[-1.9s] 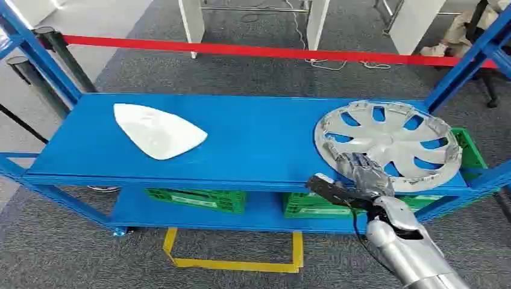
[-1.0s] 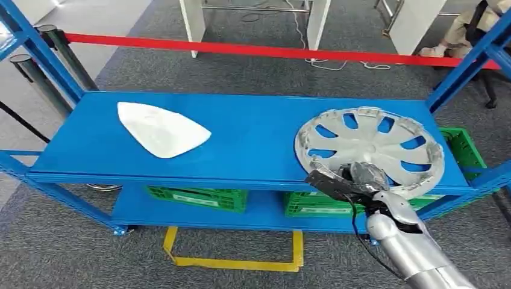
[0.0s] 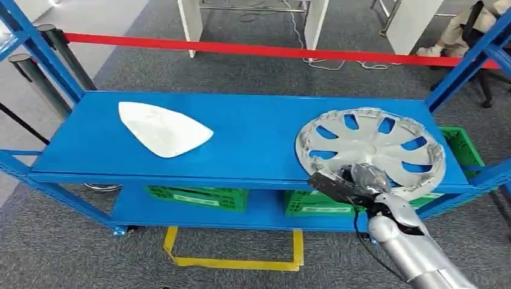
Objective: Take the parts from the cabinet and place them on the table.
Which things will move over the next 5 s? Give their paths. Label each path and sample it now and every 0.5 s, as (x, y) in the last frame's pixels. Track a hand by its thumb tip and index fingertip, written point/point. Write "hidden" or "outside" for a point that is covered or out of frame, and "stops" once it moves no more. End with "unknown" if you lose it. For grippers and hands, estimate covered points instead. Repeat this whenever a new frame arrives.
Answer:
gray plastic hubcap: (370, 154) (373, 138) (365, 122) (357, 108) (350, 104) (353, 98) (349, 93) (346, 89) (349, 88) (348, 86) (343, 81)
right robot hand: (334, 177)/(342, 172) (339, 155)/(349, 147) (334, 138)/(342, 130) (328, 125)/(336, 117) (321, 121)/(329, 114) (321, 118)/(329, 109) (313, 113)/(321, 105) (305, 109)/(314, 101) (307, 109)/(317, 101) (306, 107)/(317, 99) (300, 103)/(311, 95)

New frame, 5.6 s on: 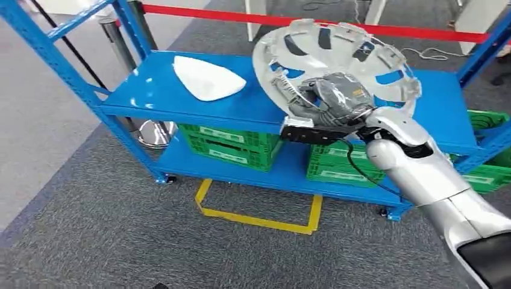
gray plastic hubcap: (337, 75) (334, 79) (357, 82) (359, 89) (361, 90) (308, 77) (315, 77) (328, 79) (344, 81) (363, 86) (395, 99)
right robot hand: (292, 99)/(303, 90) (294, 108)/(307, 100) (309, 115)/(321, 106) (315, 121)/(327, 110) (319, 123)/(330, 111) (275, 111)/(286, 97) (274, 113)/(283, 99) (284, 116)/(294, 102) (302, 120)/(314, 105) (323, 126)/(337, 110) (356, 141)/(370, 124)

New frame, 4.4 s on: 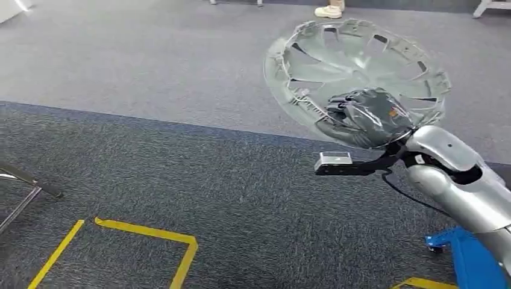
gray plastic hubcap: (357, 83) (389, 96) (400, 103) (337, 89) (311, 82) (308, 81) (304, 79) (297, 69) (290, 59) (277, 62) (269, 66)
right robot hand: (317, 123)/(331, 107) (349, 138)/(364, 121) (361, 143)/(374, 128) (310, 129)/(320, 113) (283, 123)/(291, 107) (271, 122)/(279, 106) (261, 119)/(268, 103) (255, 110)/(262, 92) (249, 100)/(255, 82) (244, 104)/(248, 85) (237, 107)/(240, 89)

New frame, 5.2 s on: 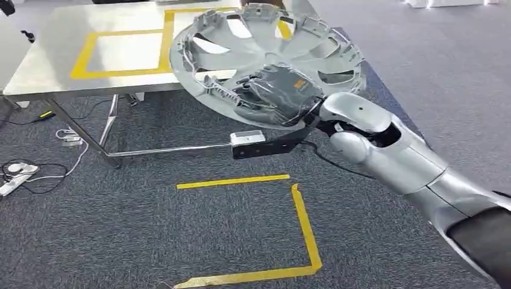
gray plastic hubcap: (268, 66) (261, 65) (275, 59) (267, 59) (278, 67) (275, 70) (293, 68) (294, 68) (302, 71) (249, 96) (220, 115)
right robot hand: (235, 108)/(238, 90) (234, 108)/(236, 89) (239, 101)/(241, 82) (239, 104)/(241, 85) (245, 106)/(248, 87) (246, 107)/(250, 88) (258, 105)/(263, 86) (263, 106)/(269, 87) (265, 109)/(270, 90) (228, 131)/(230, 112) (201, 149)/(199, 131)

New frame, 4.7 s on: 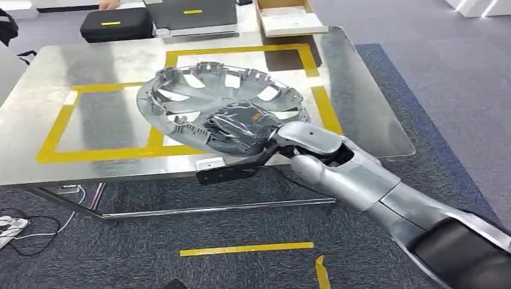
gray plastic hubcap: (223, 109) (219, 119) (200, 122) (210, 129) (214, 140) (219, 148) (213, 151) (222, 151) (217, 149) (228, 138) (223, 122)
right robot hand: (208, 143)/(208, 125) (196, 153)/(194, 135) (200, 156)/(196, 138) (203, 162)/(202, 143) (209, 171)/(206, 151) (203, 159)/(188, 127) (199, 149)/(180, 118) (209, 140)/(198, 107) (270, 128)/(263, 91) (309, 133)/(303, 95) (323, 139)/(321, 101)

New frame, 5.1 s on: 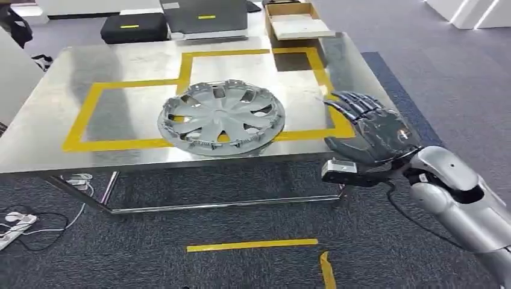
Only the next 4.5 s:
gray plastic hubcap: (221, 118) (233, 102) (233, 87) (233, 77) (229, 67) (238, 54) (241, 41) (248, 37) (238, 36) (244, 35)
right robot hand: (325, 140)/(324, 101) (332, 138)/(329, 98) (310, 119)/(308, 82) (313, 105)/(313, 69) (326, 99)/(330, 73) (336, 97)/(343, 72) (350, 114)/(358, 89) (390, 155)/(395, 121) (412, 195)/(418, 172) (401, 228)/(400, 210)

